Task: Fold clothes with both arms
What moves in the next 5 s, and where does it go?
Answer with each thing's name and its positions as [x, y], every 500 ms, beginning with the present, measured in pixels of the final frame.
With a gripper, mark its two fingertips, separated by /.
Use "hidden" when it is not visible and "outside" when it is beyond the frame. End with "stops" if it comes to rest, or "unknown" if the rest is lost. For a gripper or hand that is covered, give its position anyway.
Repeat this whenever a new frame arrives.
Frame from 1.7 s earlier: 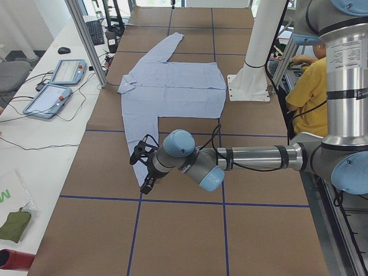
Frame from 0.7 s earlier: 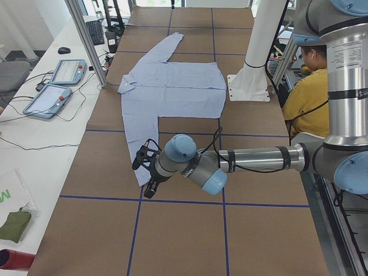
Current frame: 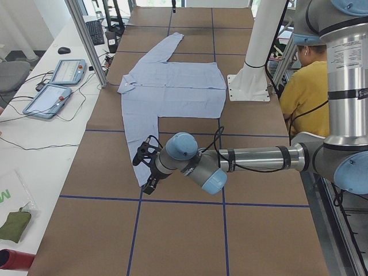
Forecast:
robot's right gripper: [175, 14]/[175, 11] [177, 26]/[179, 22] [178, 32]/[183, 29] [179, 36]/[184, 33] [180, 37]/[184, 35] [181, 36]/[181, 36] [174, 36]/[174, 36] [162, 50]/[162, 49] [153, 65]/[153, 65] [152, 78]/[152, 78] [152, 83]/[154, 81]

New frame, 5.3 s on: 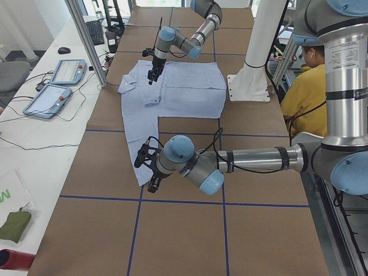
light blue shirt: [166, 102] [166, 102] [166, 102] [166, 102] [166, 102] [166, 102] [167, 100] [169, 96] [171, 92] [173, 89] [173, 89]
robot's left gripper: [150, 186]/[158, 167] [145, 167]/[151, 150] [152, 173]/[154, 156] [151, 177]/[152, 162] [153, 181]/[154, 167] [156, 178]/[156, 170] [154, 156]/[154, 155] [145, 109]/[145, 108] [157, 73]/[157, 73] [162, 62]/[162, 62] [165, 66]/[165, 60]
robot's right gripper: [150, 84]/[155, 82] [146, 75]/[154, 72] [152, 63]/[159, 60] [154, 60]/[161, 57] [154, 60]/[161, 57] [154, 60]/[161, 57] [154, 60]/[161, 57] [153, 56]/[160, 53] [155, 41]/[160, 38] [157, 36]/[162, 33] [158, 36]/[163, 33]

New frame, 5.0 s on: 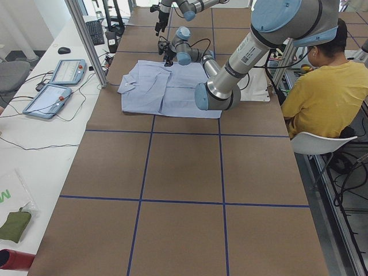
robot's left gripper: [165, 66]/[165, 60] [167, 67]/[166, 55] [166, 76]/[167, 64] [167, 85]/[169, 73] [168, 86]/[170, 73] [168, 86]/[170, 74] [170, 88]/[171, 75] [191, 97]/[190, 85] [212, 114]/[209, 104] [216, 119]/[213, 112] [216, 121]/[213, 115]
robot's right gripper: [158, 36]/[163, 33] [166, 46]/[171, 44] [189, 59]/[195, 56] [210, 63]/[216, 59] [214, 64]/[219, 60] [214, 65]/[219, 61] [217, 64]/[217, 64] stops

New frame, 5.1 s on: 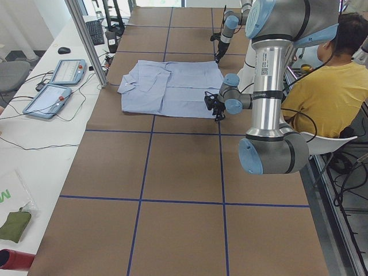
light blue shirt: [173, 89] [173, 89] [173, 89] [172, 89] [170, 89] [167, 89] [162, 89] [157, 89] [155, 89] [154, 90] [153, 91]
robot's left gripper: [216, 121]/[214, 115] [216, 120]/[215, 116] [216, 117]/[216, 117] [218, 112]/[218, 112] [222, 101]/[222, 101] [195, 93]/[195, 93] [169, 93]/[169, 93] [157, 94]/[157, 94] [146, 100]/[145, 100] [131, 106]/[131, 106] [126, 110]/[126, 110]
robot's right gripper: [217, 63]/[217, 63] [217, 63]/[217, 63] [217, 63]/[217, 63] [217, 62]/[217, 62] [215, 55]/[215, 55] [200, 48]/[200, 48] [184, 39]/[184, 39] [169, 42]/[169, 42] [161, 48]/[161, 48] [152, 57]/[152, 57] [147, 58]/[147, 58]

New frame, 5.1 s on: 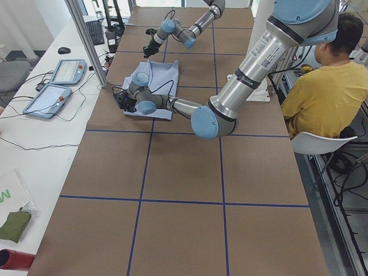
light blue shirt: [152, 91] [152, 91] [152, 91] [152, 91] [152, 91] [152, 91] [153, 91] [162, 88] [186, 81] [194, 79] [194, 79]
robot's left gripper: [126, 110]/[125, 109] [121, 112]/[119, 108] [117, 112]/[115, 107] [118, 109]/[116, 104] [118, 109]/[116, 105] [118, 110]/[116, 106] [118, 110]/[116, 106] [118, 108]/[117, 104] [129, 98]/[127, 93] [156, 98]/[153, 91] [177, 107]/[173, 99]
robot's right gripper: [145, 58]/[147, 58] [141, 54]/[149, 55] [159, 55]/[168, 56] [175, 61]/[182, 61] [175, 62]/[183, 62] [172, 62]/[178, 62] [172, 63]/[174, 63] [187, 60]/[187, 60] [222, 59]/[223, 59] [228, 55]/[232, 51] [204, 50]/[211, 47]

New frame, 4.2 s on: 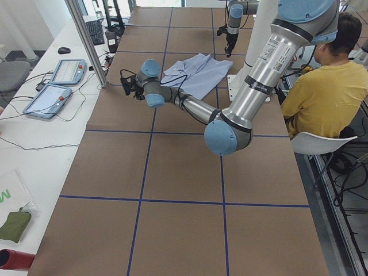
light blue shirt: [194, 79] [194, 79] [194, 79] [194, 79] [194, 79] [194, 79] [193, 80] [190, 81] [187, 82] [184, 84] [181, 87]
robot's left gripper: [136, 97]/[134, 92] [163, 100]/[160, 93] [182, 109]/[178, 101] [188, 110]/[184, 103] [188, 110]/[184, 103] [189, 110]/[185, 103] [191, 110]/[187, 104] [191, 108]/[190, 106] [181, 106]/[181, 106] [146, 104]/[146, 104] [134, 106]/[133, 103]
robot's right gripper: [229, 57]/[229, 56] [223, 54]/[228, 49] [196, 50]/[203, 46] [185, 51]/[192, 47] [184, 53]/[191, 49] [184, 54]/[191, 50] [183, 56]/[190, 52] [183, 56]/[190, 52] [183, 56]/[190, 52] [182, 57]/[190, 53] [180, 59]/[188, 57]

